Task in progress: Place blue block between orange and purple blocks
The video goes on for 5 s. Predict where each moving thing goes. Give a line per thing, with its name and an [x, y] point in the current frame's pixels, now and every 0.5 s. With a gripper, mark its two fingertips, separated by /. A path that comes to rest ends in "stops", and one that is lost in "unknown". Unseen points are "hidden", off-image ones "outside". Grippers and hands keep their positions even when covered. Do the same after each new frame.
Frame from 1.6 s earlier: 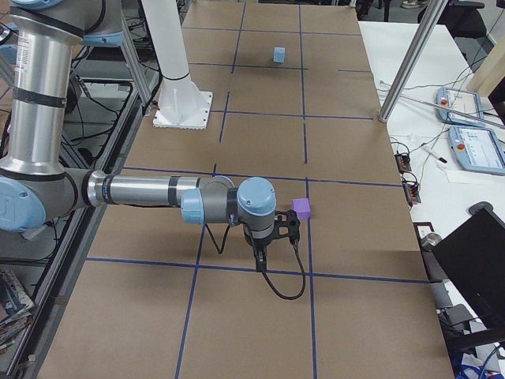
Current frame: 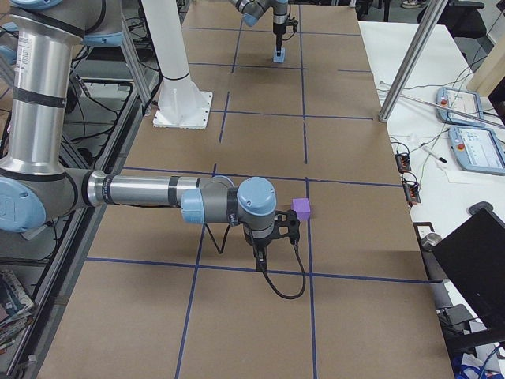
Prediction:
light blue block: [279, 54] [279, 54] [283, 61] [286, 70] [278, 93] [274, 106] stops
left gripper: [261, 272]/[261, 267] [261, 272]/[261, 267] [261, 272]/[261, 267] [261, 272]/[261, 267] [261, 272]/[261, 267] [262, 271]/[262, 266] [264, 256]/[264, 251] [268, 216]/[268, 212] [270, 178]/[270, 174] [269, 141]/[269, 137] [268, 108]/[268, 104]
right gripper: [279, 56]/[279, 51] [276, 60]/[276, 53] [280, 66]/[280, 59] [283, 75]/[283, 69] [275, 98]/[275, 92] [274, 109]/[274, 102] [281, 95]/[281, 89] [290, 58]/[290, 54] [296, 36]/[296, 32] outside outside

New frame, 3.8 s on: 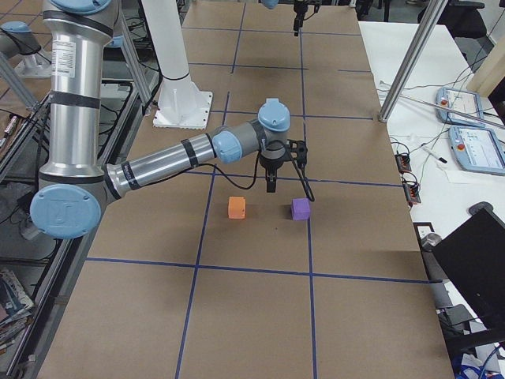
light blue block: [272, 107] [272, 107] [272, 107] [272, 107] [272, 107] [272, 107] [278, 118] [286, 136] [276, 172] [267, 201] [266, 204]
left gripper: [271, 192]/[271, 188] [269, 154]/[269, 151] [268, 117]/[268, 114] [268, 108]/[268, 104] [269, 110]/[269, 105] [270, 112]/[270, 105] [276, 124]/[276, 116] [285, 142]/[285, 134] [274, 179]/[274, 170] [266, 208]/[266, 198] [268, 209]/[268, 199]

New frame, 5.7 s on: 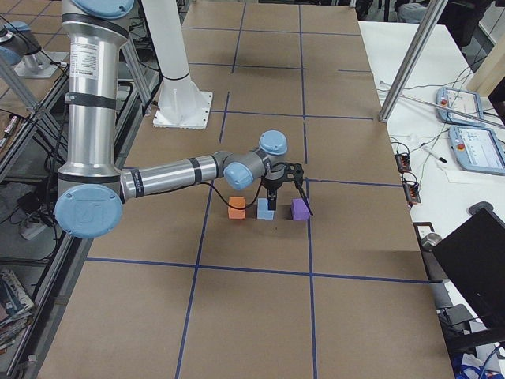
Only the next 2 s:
left gripper: [271, 210]/[271, 201] [268, 229]/[268, 221] [264, 247]/[264, 241] [261, 266]/[261, 261] [260, 268]/[260, 263]

